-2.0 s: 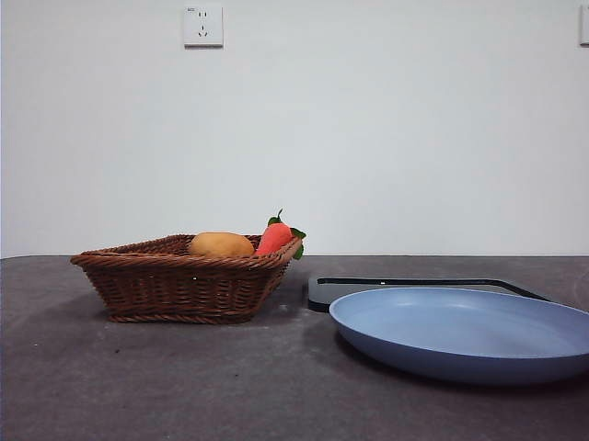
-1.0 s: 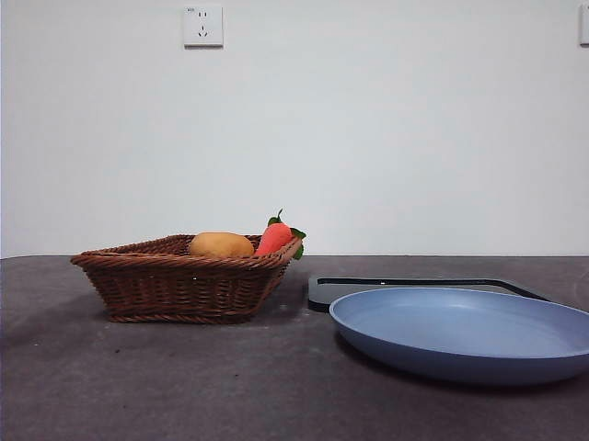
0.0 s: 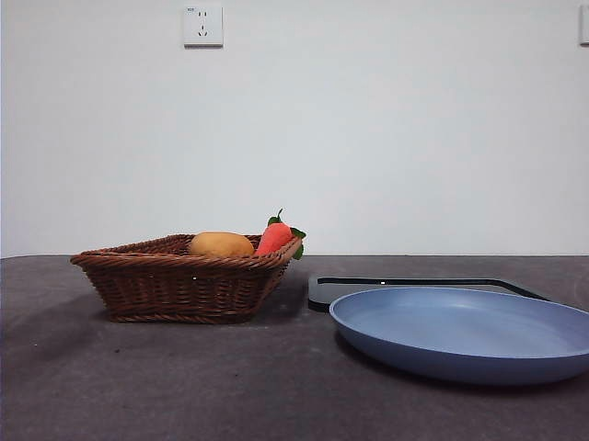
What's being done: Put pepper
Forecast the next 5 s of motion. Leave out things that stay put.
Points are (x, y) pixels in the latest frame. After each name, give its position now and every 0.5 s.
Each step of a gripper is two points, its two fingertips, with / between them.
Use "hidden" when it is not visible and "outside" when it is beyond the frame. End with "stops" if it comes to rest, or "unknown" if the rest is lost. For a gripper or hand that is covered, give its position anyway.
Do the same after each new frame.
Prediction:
blue plate: (467, 335) (467, 335) (467, 336) (468, 262) (468, 113) (468, 99) (468, 99) (468, 101) (436, 164) (358, 199) (366, 203)
green pepper: hidden hidden hidden hidden hidden hidden hidden (198, 242) (248, 136) (322, 166) (330, 190)
left gripper: outside outside outside (2, 90)/(52, 51) (140, 186)/(193, 173) (161, 273)/(211, 266) (178, 285)/(203, 280) (179, 247)/(203, 255) (221, 133)/(258, 142) (299, 163)/(333, 174) (288, 171)/(333, 178)
right gripper: outside (551, 291)/(587, 299) (564, 329)/(580, 342) (562, 240)/(572, 249) (567, 99)/(574, 108) (570, 86)/(577, 95) (570, 85)/(577, 95) (570, 87)/(577, 96) (530, 156)/(537, 163) (454, 195)/(462, 200) (462, 197)/(469, 201)

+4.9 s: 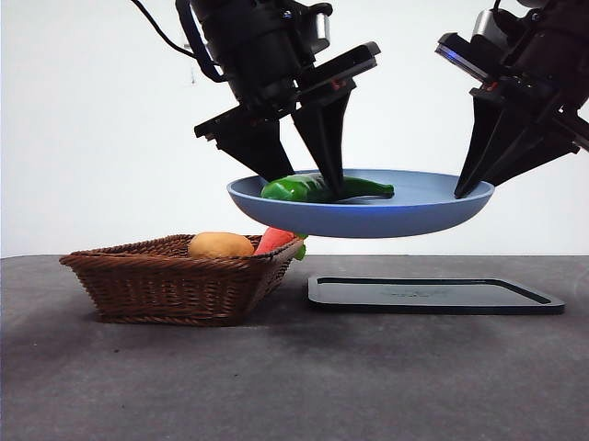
blue plate: (361, 203) (402, 201) (420, 253) (420, 274) (419, 280) stops
green pepper: (324, 190) (373, 190) (398, 244) (400, 266) (399, 272) stops
left gripper: (293, 186)/(338, 197) (258, 62)/(302, 43) outside outside outside outside outside outside outside outside outside
right gripper: (457, 197)/(465, 201) (491, 199)/(498, 203) (497, 251)/(503, 254) (494, 274)/(500, 276) (491, 243)/(514, 250) (536, 6)/(562, 23) outside outside outside outside outside

